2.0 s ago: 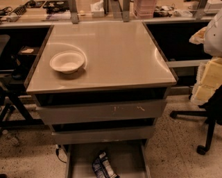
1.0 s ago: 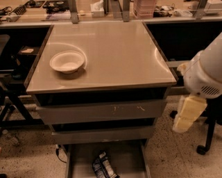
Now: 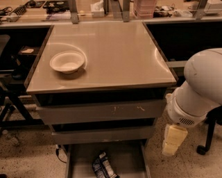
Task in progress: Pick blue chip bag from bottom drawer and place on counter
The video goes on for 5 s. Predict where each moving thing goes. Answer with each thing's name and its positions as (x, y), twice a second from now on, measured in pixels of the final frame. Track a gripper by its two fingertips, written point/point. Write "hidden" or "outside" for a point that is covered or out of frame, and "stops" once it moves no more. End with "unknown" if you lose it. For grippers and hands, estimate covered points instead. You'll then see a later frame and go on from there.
robot gripper: (167, 154)/(168, 97) (154, 165)/(158, 112) (141, 172)/(147, 124) (130, 175)/(136, 133) (118, 176)/(125, 143) (105, 177)/(114, 153) (101, 177)/(110, 156) (99, 177)/(108, 157) (95, 177)/(105, 161) (95, 177)/(106, 159) (93, 177)/(105, 160)

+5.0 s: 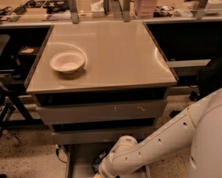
robot gripper: (93, 177)/(105, 160) (91, 177)/(104, 158) (90, 177)/(104, 159) (90, 177)/(104, 161) (90, 177)/(104, 164) (91, 177)/(105, 165) (91, 177)/(106, 163) (90, 177)/(106, 162) (90, 177)/(106, 162) (91, 177)/(106, 163) (91, 177)/(106, 164)

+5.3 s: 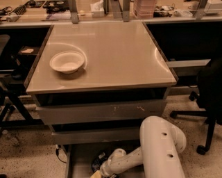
blue chip bag: (104, 168) (100, 171) (99, 172) (99, 173) (99, 171) (103, 169) (111, 167) (115, 165) (120, 163) (126, 161) (131, 159)
robot gripper: (91, 177)/(105, 165) (94, 177)/(101, 170) (95, 177)/(99, 171) (94, 177)/(99, 172) (95, 176)/(99, 170) (98, 173)/(102, 168) (105, 170)/(109, 165) (110, 168)/(114, 163) (115, 166)/(119, 161) (121, 164)/(124, 159) (126, 162)/(129, 156)

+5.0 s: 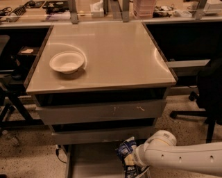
blue chip bag: (131, 159) (132, 157) (135, 156) (135, 150) (134, 143) (135, 140) (138, 126) (137, 103) (134, 80) (135, 73) (134, 60)
robot gripper: (126, 162)/(129, 156) (127, 161)/(129, 155) (129, 160)/(132, 154) (131, 155)/(134, 149) (130, 148)/(133, 141) (131, 145)/(134, 139) (134, 132)/(137, 125) (133, 109)/(136, 102) (130, 86)/(133, 79) (129, 78)/(133, 71) (128, 65)/(131, 58)

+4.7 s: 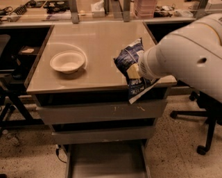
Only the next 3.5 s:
blue chip bag: (135, 71) (133, 57) (128, 55) (124, 57) (122, 59) (121, 61) (120, 62) (121, 64)
robot gripper: (129, 75)/(133, 68) (126, 61)/(130, 55) (122, 59)/(125, 52) (118, 61)/(122, 54) (116, 63)/(120, 56) (115, 66)/(119, 59) (114, 66)/(118, 60) (114, 67)/(120, 57)

